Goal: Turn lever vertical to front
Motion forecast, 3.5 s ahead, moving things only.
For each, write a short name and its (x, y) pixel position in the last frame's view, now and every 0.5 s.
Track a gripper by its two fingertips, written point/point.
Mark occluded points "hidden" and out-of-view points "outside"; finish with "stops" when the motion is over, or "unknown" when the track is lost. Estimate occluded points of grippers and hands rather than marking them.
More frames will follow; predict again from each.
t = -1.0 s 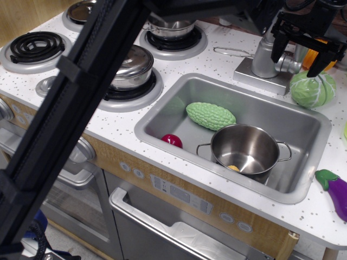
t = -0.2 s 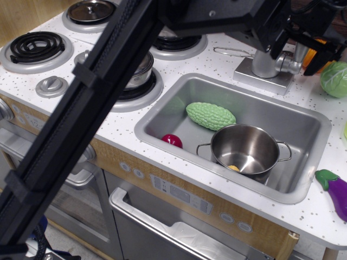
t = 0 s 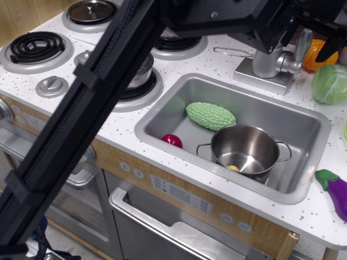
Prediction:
silver faucet lever: (301, 51) (301, 51) (300, 52) (299, 56) (296, 62) (295, 64) (294, 67) (293, 71)
black robot gripper: (284, 45)/(318, 62) (289, 43)/(317, 56) (293, 43)/(312, 51) (290, 50)/(309, 58) (285, 62)/(304, 69) (284, 66)/(304, 72) (283, 71)/(303, 76) (281, 78)/(300, 84)

